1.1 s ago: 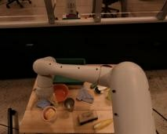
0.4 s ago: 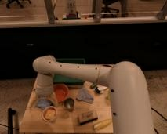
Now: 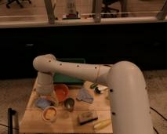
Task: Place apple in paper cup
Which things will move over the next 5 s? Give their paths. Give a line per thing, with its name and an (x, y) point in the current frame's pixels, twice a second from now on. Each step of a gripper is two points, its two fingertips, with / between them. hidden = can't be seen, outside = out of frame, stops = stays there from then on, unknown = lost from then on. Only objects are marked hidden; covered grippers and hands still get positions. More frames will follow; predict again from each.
robot's right gripper: (55, 108)/(31, 111) (56, 105)/(32, 108) (57, 103)/(33, 107) stops

